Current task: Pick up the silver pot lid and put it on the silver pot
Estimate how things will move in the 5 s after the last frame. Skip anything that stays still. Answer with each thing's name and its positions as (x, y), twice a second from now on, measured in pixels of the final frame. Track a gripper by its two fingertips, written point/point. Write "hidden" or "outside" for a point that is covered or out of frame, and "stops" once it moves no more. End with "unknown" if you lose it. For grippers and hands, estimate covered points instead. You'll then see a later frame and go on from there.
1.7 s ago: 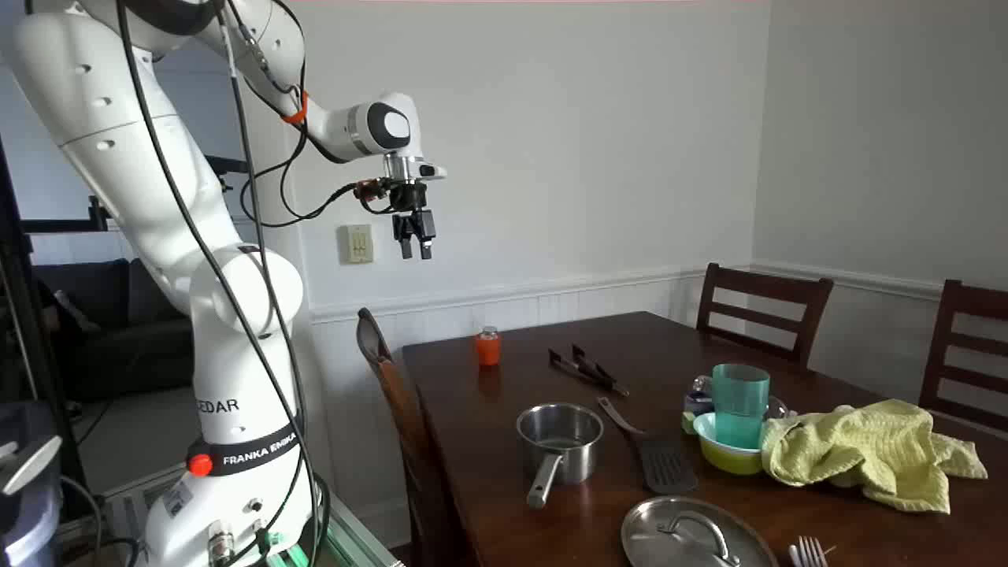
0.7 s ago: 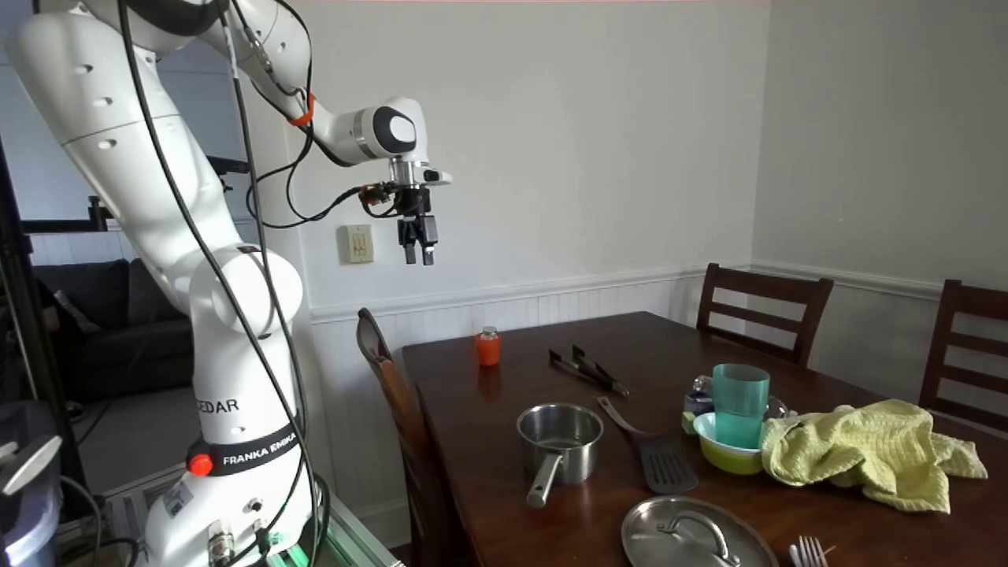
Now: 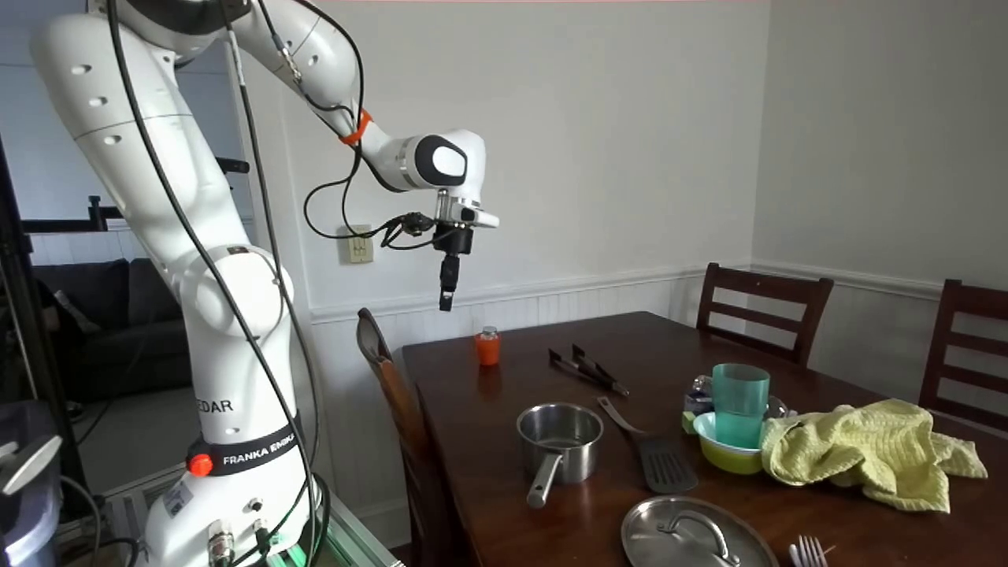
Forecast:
gripper: (447, 309)/(446, 305) (440, 327)/(448, 320) (439, 327)/(448, 320) (465, 368)/(485, 363) (512, 393)/(544, 387) (553, 430)/(590, 417) (555, 436)/(592, 422) (608, 473)/(634, 448) (652, 506)/(668, 472) (677, 526)/(689, 489) (691, 534)/(697, 511)

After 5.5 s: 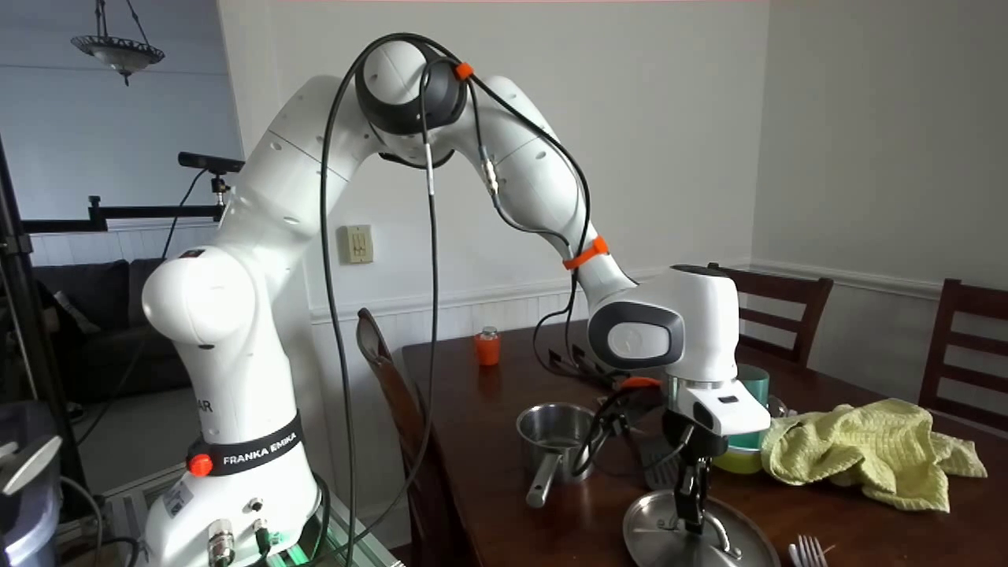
silver pot lid: (702, 539) (692, 491) (679, 440) (624, 402) (578, 397) (559, 407) (562, 417) stops
gripper: (694, 533)/(696, 527) (706, 500)/(707, 497) (681, 430)/(681, 427) (620, 383)/(620, 381) (571, 385)/(572, 383) (558, 395)/(559, 393) (561, 406)/(562, 404) (564, 414)/(564, 411) (562, 417)/(565, 406) (564, 415)/(570, 393) (578, 379)/(584, 357)

